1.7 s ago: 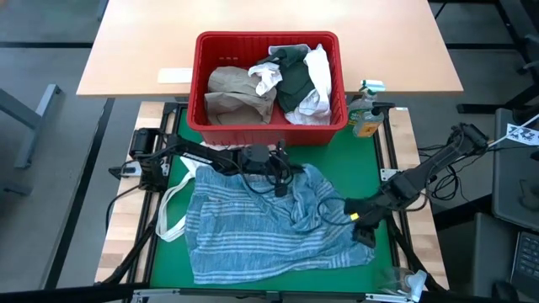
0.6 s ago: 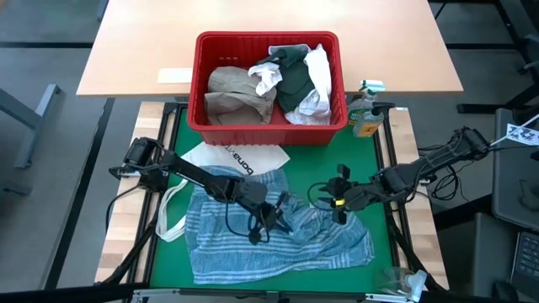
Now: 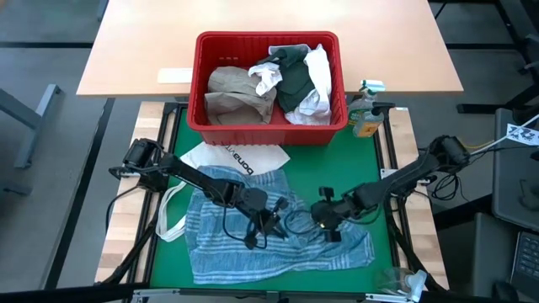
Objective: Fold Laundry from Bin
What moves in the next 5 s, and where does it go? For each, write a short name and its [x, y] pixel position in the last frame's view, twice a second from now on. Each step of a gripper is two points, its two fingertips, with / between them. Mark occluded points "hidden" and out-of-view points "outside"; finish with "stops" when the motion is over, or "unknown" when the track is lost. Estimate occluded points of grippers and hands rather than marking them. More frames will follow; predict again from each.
robot's left gripper: [286, 239]/[286, 240] [281, 244]/[280, 244] [281, 244]/[280, 244] [282, 241]/[282, 242] [285, 235]/[285, 235] [287, 230]/[286, 232] [270, 212]/[270, 214] [236, 200]/[236, 201] [226, 208]/[226, 208] [236, 205]/[236, 205] [256, 204]/[256, 204]
robot's right gripper: [316, 224]/[315, 216] [311, 229]/[309, 222] [299, 224]/[298, 216] [302, 236]/[300, 229] [302, 235]/[300, 230] [309, 212]/[309, 212] [338, 181]/[339, 180] [358, 172]/[358, 171] [369, 177]/[370, 177] [369, 179]/[370, 178] [365, 176]/[369, 172]

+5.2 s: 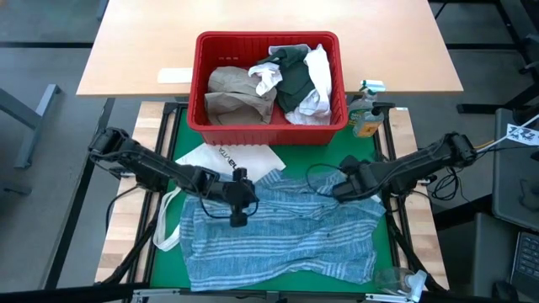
robot's left gripper: [260, 201]/[260, 201] [265, 204]/[265, 204] [262, 210]/[262, 210] [262, 207]/[262, 207] [238, 228]/[238, 228] [209, 242]/[209, 242] [198, 237]/[198, 237] [217, 254]/[217, 254] [228, 254]/[229, 257] [223, 273]/[221, 281] [220, 283]/[218, 292]
robot's right gripper: [354, 171]/[358, 167] [320, 191]/[322, 187] [328, 184]/[330, 181] [329, 165]/[332, 162] [331, 161]/[334, 158] [324, 171]/[326, 167] [328, 209]/[329, 205] [336, 246]/[336, 241] [340, 255]/[340, 248] [340, 273]/[338, 260] [343, 282]/[341, 268]

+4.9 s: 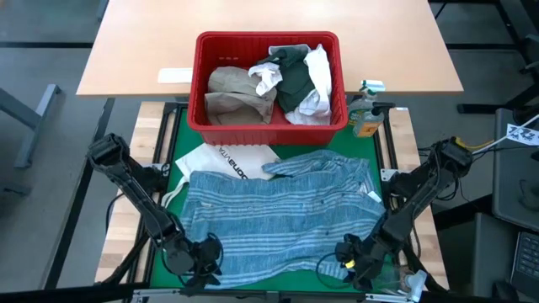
robot's left gripper: [221, 277]/[219, 286] [217, 287]/[214, 296] [213, 285]/[211, 294] [212, 282]/[211, 291] [211, 269]/[210, 275] [212, 264]/[212, 269] [214, 266]/[213, 272] [220, 258]/[220, 268] [218, 255]/[218, 264] [218, 255]/[218, 256] [218, 256]/[218, 256]
robot's right gripper: [343, 281]/[341, 267] [342, 282]/[340, 268] [340, 281]/[339, 267] [339, 279]/[339, 266] [338, 278]/[336, 264] [333, 273]/[332, 259] [334, 268]/[334, 259] [334, 260]/[334, 259] [334, 262]/[334, 260] [334, 267]/[334, 260] [332, 261]/[332, 261]

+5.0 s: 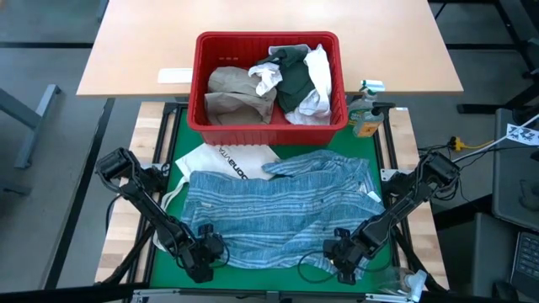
blue striped shirt: [282, 216] [282, 216] [282, 216] [282, 216] [282, 216] [282, 216] [283, 218] [284, 215] [285, 205] [285, 199] [286, 199]
robot's left gripper: [218, 256]/[218, 256] [219, 256]/[219, 256] [219, 256]/[219, 256] [219, 256]/[219, 256] [219, 256]/[219, 256] [219, 256]/[219, 256] [220, 260]/[220, 260] [207, 266]/[207, 266] [202, 216]/[202, 216] [203, 203]/[203, 203] [203, 201]/[203, 201]
robot's right gripper: [332, 261]/[332, 261] [332, 268]/[332, 265] [344, 285]/[343, 276] [351, 284]/[349, 273] [347, 282]/[345, 272] [345, 278]/[344, 272] [344, 276]/[344, 275] [351, 266]/[350, 266] [347, 214]/[347, 214] [353, 189]/[353, 189] [351, 185]/[351, 184]

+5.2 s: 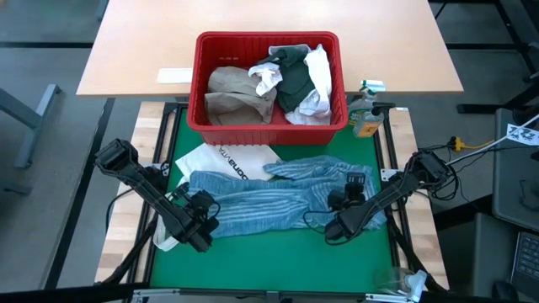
robot's left gripper: [203, 200]/[203, 201] [201, 197]/[203, 199] [217, 208]/[218, 211] [224, 224]/[225, 227] [210, 225]/[211, 228] [203, 226]/[204, 228] [213, 228]/[215, 231] [226, 223]/[227, 226] [232, 213]/[233, 216] [238, 195]/[239, 198] [229, 175]/[230, 178]
robot's right gripper: [351, 186]/[352, 182] [352, 197]/[352, 192] [352, 211]/[352, 208] [356, 215]/[356, 211] [369, 214]/[369, 210] [374, 216]/[373, 213] [372, 219]/[371, 215] [357, 204]/[357, 200] [359, 216]/[359, 212] [361, 218]/[361, 214] [325, 195]/[325, 192]

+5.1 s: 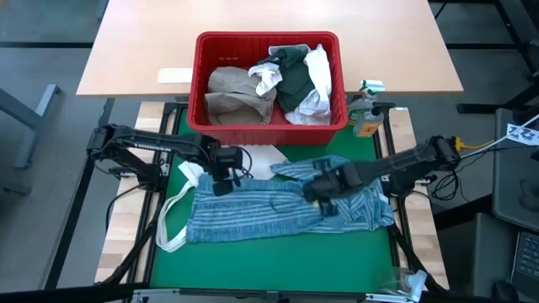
robot's left gripper: [225, 172]/[226, 175] [218, 172]/[218, 175] [219, 176]/[219, 179] [216, 179]/[216, 182] [220, 179]/[221, 182] [223, 171]/[224, 174] [228, 168]/[229, 170] [235, 166]/[236, 169] [222, 187]/[223, 189] [205, 196]/[205, 199] [211, 193]/[211, 195]
robot's right gripper: [313, 189]/[313, 186] [282, 171]/[282, 164] [277, 170]/[278, 160] [278, 173]/[279, 163] [279, 174]/[279, 174] [280, 147]/[280, 147] [297, 133]/[297, 133] [324, 119]/[324, 119] [340, 122]/[340, 122] [342, 127]/[342, 127] [344, 128]/[344, 128]

